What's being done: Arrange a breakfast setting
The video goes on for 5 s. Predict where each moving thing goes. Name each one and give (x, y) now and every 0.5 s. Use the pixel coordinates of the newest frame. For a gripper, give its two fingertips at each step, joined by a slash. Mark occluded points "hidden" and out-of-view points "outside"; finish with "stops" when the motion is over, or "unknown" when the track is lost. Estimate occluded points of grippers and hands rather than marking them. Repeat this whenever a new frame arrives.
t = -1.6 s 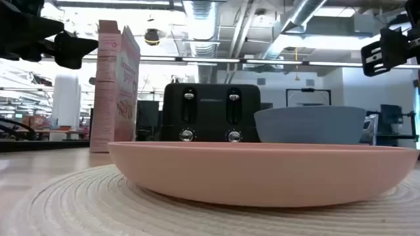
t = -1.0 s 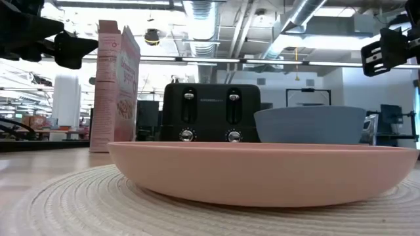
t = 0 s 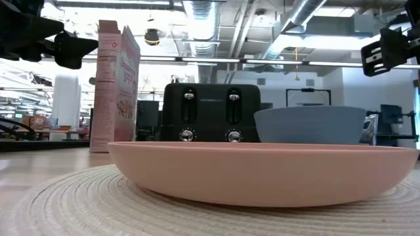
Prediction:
robot's left gripper: (97, 43)/(65, 27) (97, 43)/(65, 27) (97, 43)/(65, 27) (97, 43)/(65, 27) (97, 44)/(65, 27) (97, 43)/(65, 27) (97, 43)/(65, 27) (97, 44)/(66, 27) (100, 56)/(81, 25) (83, 61)/(80, 26) (81, 74)/(99, 39)

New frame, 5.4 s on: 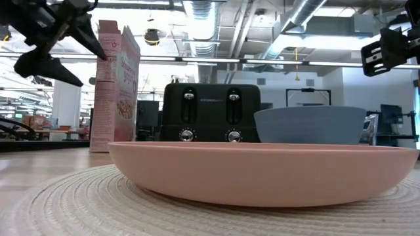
pink strawberry yogurt cereal box: (115, 90) (116, 90) (119, 90) (119, 91) (120, 92) (120, 91) (120, 90) (119, 88) (117, 60) (115, 31) (124, 6)
robot's left gripper: (85, 85)/(109, 60) (95, 100)/(125, 85) (102, 112)/(134, 103) (99, 117)/(132, 113) (106, 121)/(132, 116) (113, 119)/(125, 118) (112, 121)/(126, 120) (110, 115)/(122, 115) (103, 96)/(114, 97) (99, 52)/(105, 47) outside

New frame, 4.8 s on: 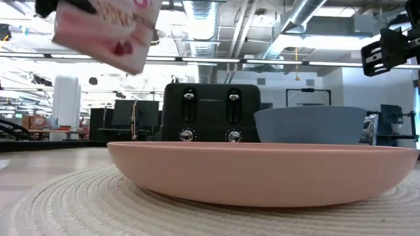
pink strawberry yogurt cereal box: (114, 10) (139, 1) (174, 3) (189, 10) (203, 18) (218, 25) (220, 23) stops
robot's left gripper: (93, 21)/(96, 14) outside outside (169, 0)/(164, 5) (176, 19)/(170, 25) (178, 16)/(171, 23) (185, 7)/(179, 16) (185, 7)/(179, 16) (185, 10)/(178, 19) stops

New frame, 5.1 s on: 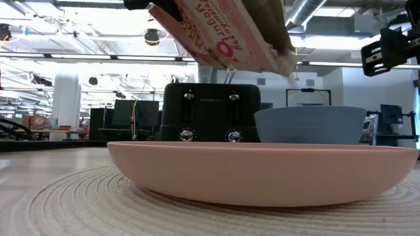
pink strawberry yogurt cereal box: (224, 23) (224, 23) (222, 24) (222, 23) (223, 23) (225, 22) (226, 22) (221, 24) (219, 22) (218, 20) (205, 16)
robot's left gripper: (188, 9)/(181, 18) (188, 9)/(181, 18) (189, 9)/(181, 18) (188, 7)/(181, 16) (189, 6)/(181, 15) (191, 4)/(183, 14) (190, 5)/(183, 14) (183, 12)/(176, 20) (182, 16)/(175, 24) (180, 18)/(174, 25) (178, 6)/(175, 11)

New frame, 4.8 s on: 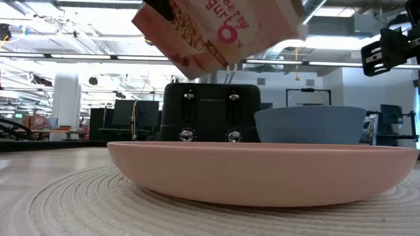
pink strawberry yogurt cereal box: (217, 18) (187, 12) (158, 6) (126, 5) (109, 33) (105, 61) (104, 75) (104, 83) (105, 90) (109, 90) (109, 90)
robot's left gripper: (178, 12)/(173, 18) (175, 10)/(175, 12) (145, 3)/(149, 3) (99, 1)/(107, 1) (88, 51)/(98, 50) (92, 88)/(102, 86) (87, 109)/(97, 106) (89, 110)/(100, 106) (88, 116)/(108, 109) (88, 125)/(108, 115) (70, 121)/(93, 110)

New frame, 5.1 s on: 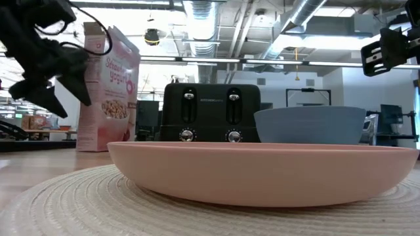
robot's left gripper: (67, 118)/(90, 106) (77, 93)/(91, 60) (121, 46)/outside (151, 45)/(156, 2) (195, 40)/(211, 10) (216, 62)/(236, 41) (214, 78)/(236, 65) (215, 86)/(238, 74) (217, 94)/(239, 83) (216, 95)/(237, 85) (223, 93)/(233, 88)

